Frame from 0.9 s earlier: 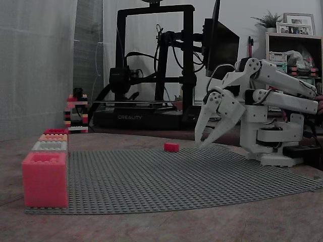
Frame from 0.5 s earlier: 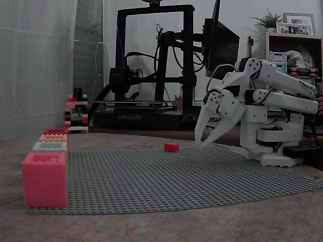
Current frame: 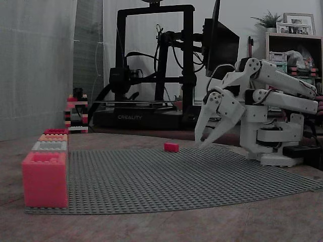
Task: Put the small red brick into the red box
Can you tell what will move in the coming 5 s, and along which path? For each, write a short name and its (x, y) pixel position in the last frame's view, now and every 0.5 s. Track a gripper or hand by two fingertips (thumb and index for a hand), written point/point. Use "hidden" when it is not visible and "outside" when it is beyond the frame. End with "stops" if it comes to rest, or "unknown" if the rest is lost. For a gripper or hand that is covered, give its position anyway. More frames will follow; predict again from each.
small red brick: (171, 147) (171, 147) (171, 147) (171, 147) (171, 147) (171, 147) (166, 144) (140, 130) (114, 116) (88, 112) (71, 118)
human hand on the left: outside outside (282, 100)/(280, 103) (277, 96)/(276, 98) (278, 99)/(277, 100) (280, 103)/(277, 103) (279, 105)/(276, 103) (271, 98)/(268, 97) (264, 90)/(260, 91) (255, 83)/(252, 83) (250, 79)/(247, 76)
human hand on the right: (318, 103)/(314, 99) (318, 101)/(314, 97) (316, 92)/(312, 86) (309, 84)/(304, 78) (307, 83)/(302, 77) (305, 82)/(300, 76) (303, 80)/(297, 75) (299, 80)/(294, 74) (295, 79)/(291, 73) (290, 79)/(287, 74) (287, 80)/(284, 76)
gripper: (200, 147)/(200, 147) (200, 147)/(200, 147) (191, 139)/(191, 139) (162, 119)/(160, 118) (174, 131)/(165, 131) (172, 138)/(162, 137) (175, 145)/(165, 145) (172, 149)/(168, 149) (139, 126)/(136, 125) (87, 118)/(84, 116) (67, 122)/(64, 120)

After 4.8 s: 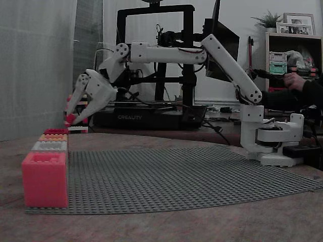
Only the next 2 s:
human hand on the right: (286, 81)/(283, 76) (288, 80)/(285, 75) (290, 79)/(287, 74) (305, 92)/(302, 87) (319, 104)/(317, 100)
gripper: (72, 122)/(69, 120) (63, 125)/(61, 123) (63, 120)/(61, 118) (131, 113)/(131, 113) (193, 137)/(193, 137)

